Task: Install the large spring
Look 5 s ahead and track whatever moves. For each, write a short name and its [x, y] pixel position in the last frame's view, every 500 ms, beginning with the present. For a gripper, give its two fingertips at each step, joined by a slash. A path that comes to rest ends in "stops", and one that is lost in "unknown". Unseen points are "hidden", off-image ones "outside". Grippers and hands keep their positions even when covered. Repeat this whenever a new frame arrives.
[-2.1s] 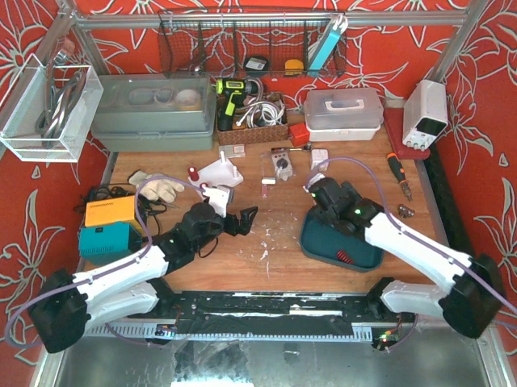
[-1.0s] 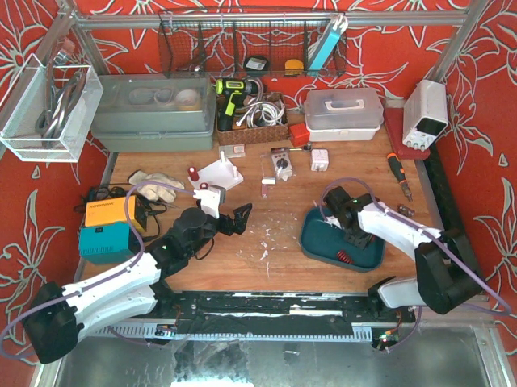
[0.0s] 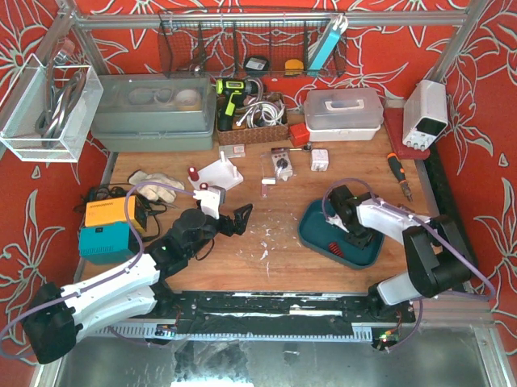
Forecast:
red coil spring: hidden hidden hidden hidden [261, 226] [260, 224] [259, 223] [257, 212] [253, 206] hidden hidden
robot's left gripper: [224, 196]/[251, 205] [223, 196]/[250, 204] [232, 199]/[255, 209] [251, 209]/[264, 219] [257, 215]/[269, 225] [260, 215]/[270, 223] [264, 217]/[270, 221] [255, 210]/[261, 214] [244, 191]/[253, 194] [224, 158]/[233, 158] [213, 145]/[222, 144]
robot's right gripper: [365, 241]/[369, 233] [351, 218]/[356, 210] [307, 213]/[312, 204] [274, 230]/[278, 221] [264, 232]/[268, 223] [264, 227]/[269, 219] [264, 227]/[270, 219] [264, 232]/[284, 206] [282, 212]/[311, 193] [296, 216]/[326, 201] [295, 216]/[324, 201]

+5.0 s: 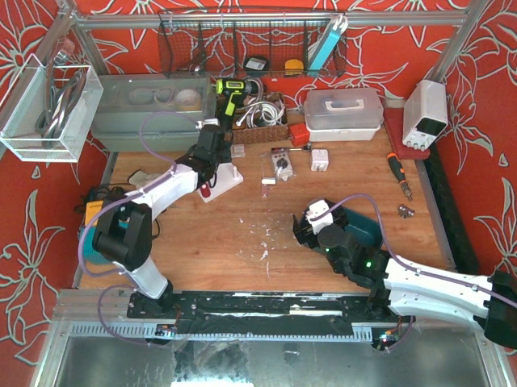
robot's left gripper: [213, 145]/[221, 144] [215, 143]/[224, 142] [215, 142]/[224, 141] [215, 142]/[223, 141] [216, 142]/[224, 141] [218, 140]/[227, 139] [218, 145]/[227, 144] [219, 151]/[228, 150] [212, 149]/[232, 147] [207, 161]/[235, 157] [218, 195]/[245, 192]
robot's right gripper: [295, 216]/[324, 201] [294, 216]/[324, 201] [294, 215]/[324, 200] [294, 216]/[323, 201] [293, 216]/[323, 200] [294, 216]/[323, 200] [293, 217]/[322, 201] [292, 218]/[321, 202] [295, 215]/[325, 200] [318, 208]/[349, 205] [331, 218]/[361, 221]

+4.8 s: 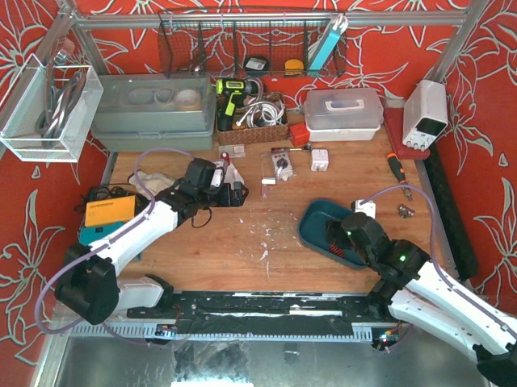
red coil spring: [337, 249] [337, 249] [337, 249] [336, 250] [338, 249] [331, 232] hidden hidden hidden [296, 214] [285, 214]
robot's left gripper: [221, 192]/[247, 192] [215, 201]/[242, 197] [223, 211]/[251, 210] [224, 210]/[252, 209] [225, 206]/[254, 204] [225, 204]/[254, 203] [226, 205]/[254, 203] [226, 205]/[254, 203] [225, 195]/[254, 193] [253, 195]/[269, 192] [266, 210]/[280, 207]
robot's right gripper: [327, 222]/[357, 225] [334, 231]/[352, 230] [332, 238]/[344, 237] [330, 244]/[343, 243] [331, 247]/[341, 246] [323, 224]/[332, 223] [324, 232]/[338, 230] [327, 233]/[336, 231] [327, 218]/[336, 216] [305, 218]/[313, 213] [278, 222]/[285, 216]

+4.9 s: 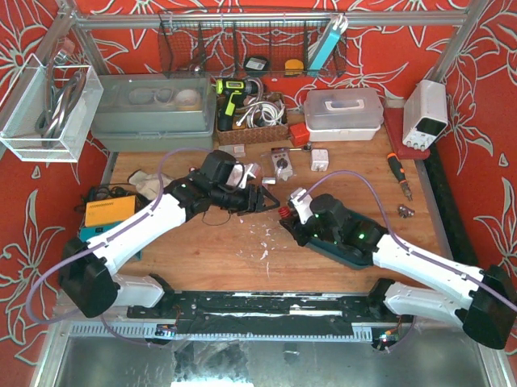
red coil spring: [286, 214] [278, 214] [278, 214] [278, 214] [272, 204] hidden hidden hidden hidden hidden hidden
robot's left gripper: [265, 208]/[279, 205] [270, 214]/[281, 212] [272, 216]/[279, 214] [273, 217]/[279, 215] [268, 201]/[275, 200] [247, 172]/[255, 171] [232, 160]/[241, 159] [230, 160]/[239, 160] [230, 163]/[239, 162] [230, 163]/[238, 163] [229, 172]/[237, 171]
robot's right gripper: [281, 222]/[288, 216] [272, 223]/[279, 216] [271, 223]/[278, 216] [271, 225]/[277, 217] [274, 232]/[292, 214] [311, 238]/[338, 226] [314, 241]/[342, 229] stops

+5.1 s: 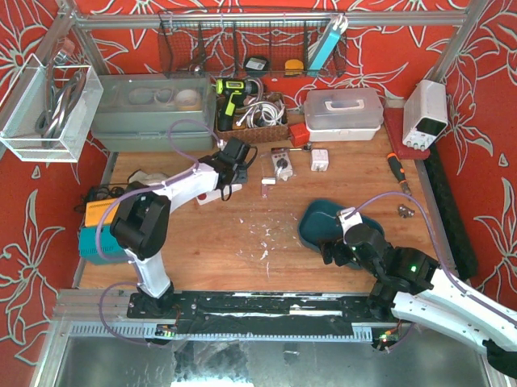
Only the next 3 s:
robot's left gripper: [228, 173]/[238, 172] [221, 163]/[242, 160] [197, 174]/[226, 174] [179, 182]/[210, 184] [172, 188]/[202, 190] [168, 189]/[198, 189] [168, 187]/[198, 187]
robot's right gripper: [317, 240]/[346, 228] [316, 231]/[346, 220] [319, 196]/[352, 187] [353, 182]/[386, 179] [355, 188]/[386, 188] [354, 185]/[384, 185] [353, 185]/[383, 185]

